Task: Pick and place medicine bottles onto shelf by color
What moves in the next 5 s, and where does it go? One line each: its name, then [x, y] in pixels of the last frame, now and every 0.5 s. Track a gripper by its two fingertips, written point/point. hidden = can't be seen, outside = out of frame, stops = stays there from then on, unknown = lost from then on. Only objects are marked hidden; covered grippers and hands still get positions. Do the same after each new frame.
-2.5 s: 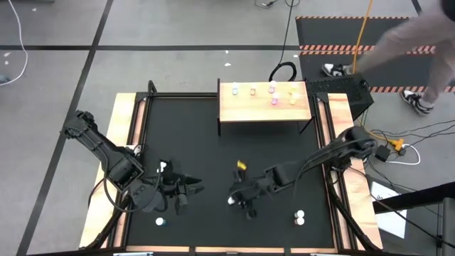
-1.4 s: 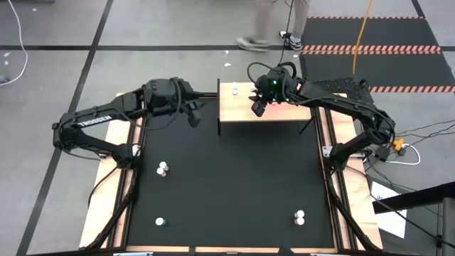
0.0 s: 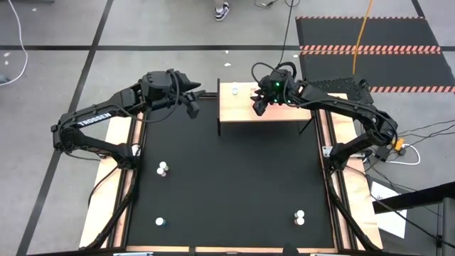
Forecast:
blue bottle with white cap: [299, 214] [299, 214] [299, 214] [299, 214] [299, 214] [299, 214] [296, 212] [289, 208] [247, 147] hidden [235, 95]
left gripper: [201, 85]/[205, 91] [198, 86]/[200, 95] [195, 95]/[199, 100] [210, 116]/[215, 121] [223, 137]/[226, 143] [220, 139]/[223, 144] [219, 138]/[223, 144] [218, 139]/[222, 144] [210, 119]/[213, 125] [196, 89]/[197, 97] [188, 77]/[192, 84]
right gripper: [250, 98]/[254, 92] [259, 99]/[264, 91] [278, 123]/[277, 113] [299, 190]/[296, 177] [302, 219]/[294, 207] [301, 218]/[294, 210] [298, 216]/[293, 209] [291, 211]/[287, 205] [247, 150]/[242, 143] [232, 96]/[232, 89] [233, 97]/[234, 90]

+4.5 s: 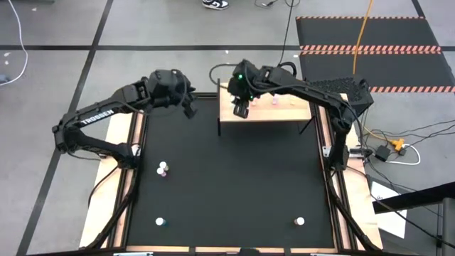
left gripper: [196, 89]/[197, 97] [188, 77]/[192, 84] [184, 67]/[189, 73] [183, 63]/[188, 69] [178, 70]/[182, 76] [169, 82]/[173, 87] [184, 111]/[188, 117] [199, 139]/[202, 146] [191, 157]/[192, 165] [172, 164]/[169, 175] [169, 162]/[162, 172]
right gripper: [232, 96]/[232, 89] [233, 97]/[234, 90] [234, 100]/[235, 93] [233, 102]/[235, 93] [235, 106]/[237, 95] [238, 112]/[241, 100] [255, 149]/[256, 137] [273, 187]/[271, 174] [265, 202]/[265, 190] [238, 196]/[239, 186] [210, 179]/[211, 170]

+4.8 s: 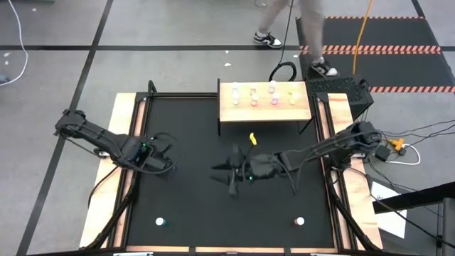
yellow bottle with white cap: hidden hidden hidden hidden hidden hidden [205, 174] [225, 179] [236, 187] stops
left gripper: [168, 161]/[163, 173] [170, 163]/[161, 170] [170, 163]/[160, 170] [169, 162]/[159, 170] [167, 162]/[161, 170] [169, 166]/[166, 173] [199, 170]/[196, 177] [227, 175]/[224, 183] [238, 184]/[234, 191] stops
right gripper: [210, 178]/[211, 168] [210, 181]/[210, 172] [212, 183]/[212, 174] [212, 180]/[212, 171] [212, 178]/[212, 169] [213, 178]/[213, 169] [219, 177]/[220, 168] [238, 190]/[236, 179] [246, 195]/[242, 182] [241, 196]/[235, 183] [238, 195]/[233, 182]

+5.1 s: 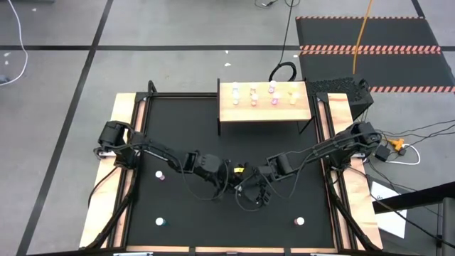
yellow bottle with white cap: [238, 189] [232, 188] [228, 188] [226, 188] [226, 189] [225, 188] [227, 187] [235, 177] [267, 154] [287, 142] [285, 124]
left gripper: [240, 186]/[236, 193] [234, 185]/[230, 192] [230, 184]/[226, 193] [226, 176]/[221, 192] [212, 158]/[212, 176] [208, 156]/[209, 173] [207, 155]/[209, 173] [207, 148]/[210, 166] [212, 125]/[219, 141] [221, 105]/[230, 117] [210, 67]/[220, 78]
right gripper: [237, 195]/[233, 181] [240, 195]/[235, 181] [239, 196]/[234, 184] [230, 196]/[225, 184] [223, 196]/[220, 185] [225, 193]/[221, 185] [227, 191]/[224, 184] [235, 182]/[232, 175] [267, 159]/[265, 151] [286, 146]/[286, 139] [284, 127]/[284, 120]

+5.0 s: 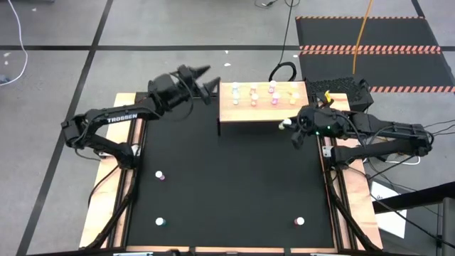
yellow bottle with white cap: [285, 124] [287, 120] [289, 115] [290, 120] [295, 117] [296, 106] stops
left gripper: [210, 67]/[220, 78] [216, 63]/[225, 76] [221, 60]/[230, 73] [224, 58]/[232, 73] [224, 59]/[232, 73] [225, 64]/[233, 77] [227, 67]/[234, 80] stops
right gripper: [284, 127]/[284, 120] [284, 122]/[287, 115] [285, 117]/[290, 109] [287, 119]/[293, 112] [289, 114]/[296, 108] [292, 107]/[298, 102] [290, 109]/[296, 103] [289, 108]/[296, 102] [291, 108]/[298, 101] [291, 109]/[298, 103] [292, 107]/[300, 100]

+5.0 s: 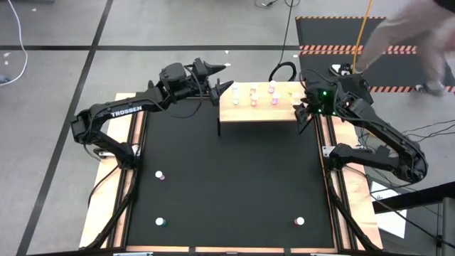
left gripper: [226, 67]/[234, 81] [218, 63]/[228, 78] [215, 84]/[223, 104] [212, 105]/[219, 130] [213, 115]/[216, 142] [216, 119]/[216, 143] [196, 137]/[192, 156] [172, 158]/[164, 172] [150, 176]/[139, 186] [151, 180]/[138, 189] [156, 180]/[144, 191]
right gripper: [292, 107]/[300, 100] [294, 103]/[301, 96] [285, 130]/[289, 120] [277, 158]/[276, 145] [280, 190]/[277, 176] [291, 225]/[287, 212] [260, 215]/[257, 201] [219, 194]/[217, 179] [178, 179]/[177, 164] [168, 180]/[168, 164] [176, 186]/[171, 169]

